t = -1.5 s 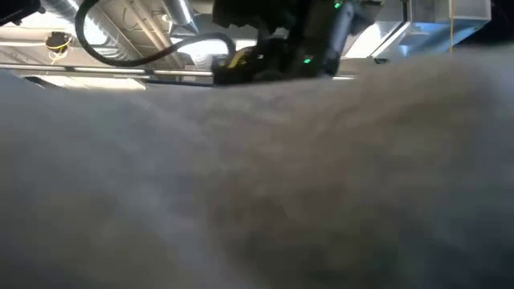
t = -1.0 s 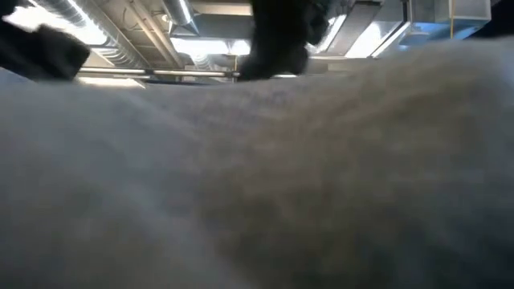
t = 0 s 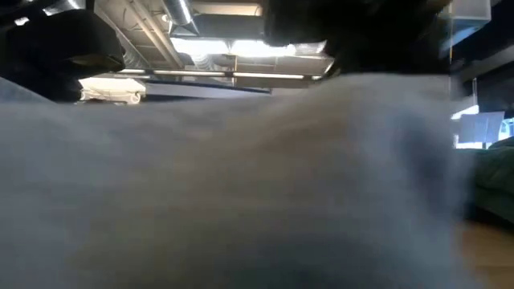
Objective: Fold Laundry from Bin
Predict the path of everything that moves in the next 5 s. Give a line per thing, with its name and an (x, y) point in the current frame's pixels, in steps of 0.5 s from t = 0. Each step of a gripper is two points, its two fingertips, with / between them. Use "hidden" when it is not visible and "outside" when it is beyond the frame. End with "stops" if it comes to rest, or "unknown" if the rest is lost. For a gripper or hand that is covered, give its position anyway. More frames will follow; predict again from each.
grey shirt: (237, 191) (225, 191) (213, 191) (233, 189) (205, 191) (205, 191) (205, 191) (198, 190) (193, 189) (206, 192) (241, 200)
robot's left gripper: (105, 208)/(86, 217) (105, 208)/(86, 217) (115, 207)/(99, 215) (109, 211)/(92, 219) (89, 158)/(64, 160) outside outside outside outside outside outside
robot's right gripper: (355, 186)/(355, 186) (178, 98)/(178, 98) (164, 153)/(165, 153) (284, 199)/(284, 199) (336, 146)/(336, 146) (379, 71)/(349, 79) (399, 148)/(323, 122) (379, 139)/(319, 117) (376, 144)/(320, 118) (371, 142)/(320, 117) (440, 173)/(355, 131)

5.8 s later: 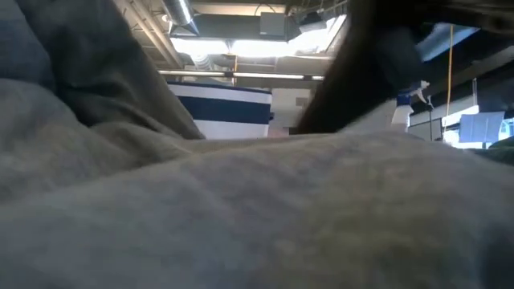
grey shirt: (221, 186) (193, 183) (149, 181) (190, 167) (207, 105) (193, 110) (200, 120) (214, 140) (213, 165) (199, 176) (195, 176)
robot's left gripper: (11, 85)/(9, 86) outside outside outside outside outside outside (168, 69)/(168, 69) (175, 131)/(175, 131) (178, 146)/(182, 145) (196, 118)/(200, 118)
robot's right gripper: (400, 272)/(303, 146) (261, 262)/(233, 154) (216, 237)/(212, 220) (240, 151)/(240, 150) outside outside outside (273, 81)/(273, 81) (273, 139)/(273, 139) (267, 140)/(276, 151) (256, 127)/(261, 133)

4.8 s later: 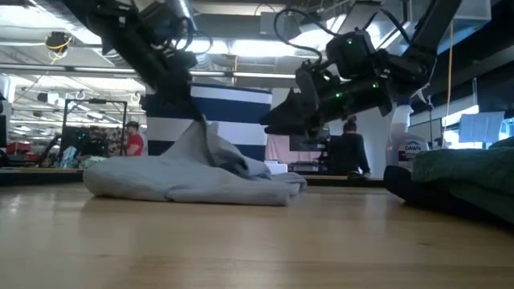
grey shirt: (195, 173) (195, 181) (195, 181) (195, 181) (191, 182) (188, 183) (191, 182) (199, 182) (206, 181) (207, 169) (205, 160)
robot's left gripper: (195, 119)/(200, 120) (188, 122)/(192, 124) (179, 134)/(176, 135) (169, 157)/(165, 161) (159, 188)/(150, 197) (175, 129)/(168, 133) (144, 139)/(111, 163) (137, 182)/(97, 214) (166, 175)/(148, 196) (177, 171)/(176, 172) (192, 129)/(191, 129)
robot's right gripper: (260, 122)/(265, 131) (250, 126)/(255, 129) (238, 142)/(240, 134) (227, 162)/(230, 151) (249, 157)/(255, 152) (254, 130)/(259, 128) (263, 141)/(265, 138) (260, 135)/(263, 132) (269, 108)/(272, 106) (304, 83)/(300, 83) (274, 146)/(278, 126)

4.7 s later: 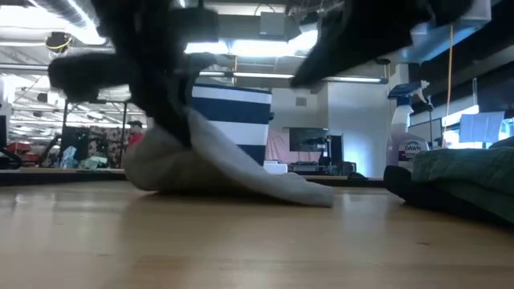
grey shirt: (207, 165) (209, 156) (223, 143) (219, 140) (230, 148) (235, 152) (241, 156) (246, 157) (248, 147) (241, 148) (237, 151)
robot's left gripper: (191, 144)/(190, 145) (195, 129)/(194, 129) (221, 97)/(220, 96) (198, 95)/(197, 95) (156, 127)/(134, 131) (141, 155)/(113, 172) (163, 166)/(128, 202) (191, 184)/(158, 221) (178, 189)/(139, 224) (146, 185)/(102, 218) (131, 170)/(83, 204)
robot's right gripper: (302, 85)/(293, 86) (250, 138)/(265, 125) (253, 158)/(273, 133) (288, 177)/(288, 174) (285, 138)/(285, 138) (286, 142)/(286, 141) (285, 138)/(285, 137) (283, 138)/(283, 138) (282, 130)/(282, 130) (281, 108)/(281, 108) (278, 112)/(278, 112)

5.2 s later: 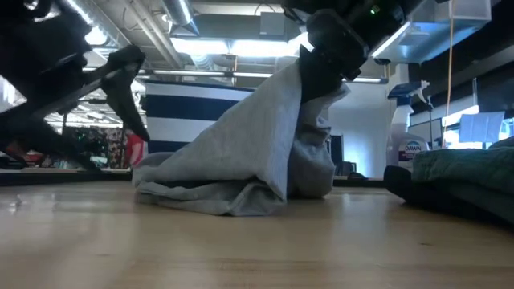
grey shirt: (245, 153) (246, 153) (256, 145) (287, 119) (323, 93) (360, 68) (395, 82) (435, 79) (452, 95) (461, 105) (463, 113)
robot's left gripper: (145, 147)/(101, 180) (170, 175)/(134, 209) (183, 189)/(166, 208) (217, 132)/(216, 132) (273, 52)/(273, 52) (304, 25)/(304, 25) (339, 43)/(339, 43) (398, 28)/(398, 28) (451, 50)/(451, 51) (506, 15)/(511, 29) outside
robot's right gripper: (278, 112)/(278, 112) (277, 110)/(277, 110) (277, 109)/(277, 109) (317, 53)/(317, 54) outside outside outside outside outside outside outside

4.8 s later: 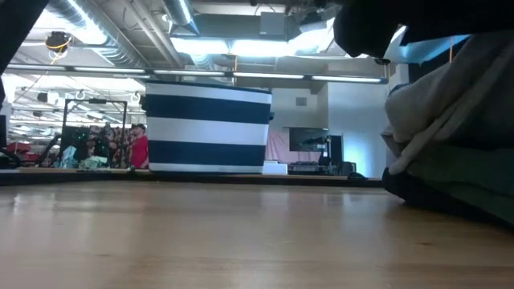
grey shirt: (462, 106) (464, 120) (466, 126) (464, 132) stops
robot's left gripper: outside (487, 27)/(498, 47) (455, 1)/(451, 6) outside (406, 12)/(401, 1) outside outside (313, 9)/outside (306, 15)/outside (307, 27)/(305, 11) (306, 29)/(304, 13)
robot's right gripper: outside outside outside outside outside outside outside outside (512, 82)/(506, 97) (512, 128)/(507, 140) (495, 130)/(495, 131)

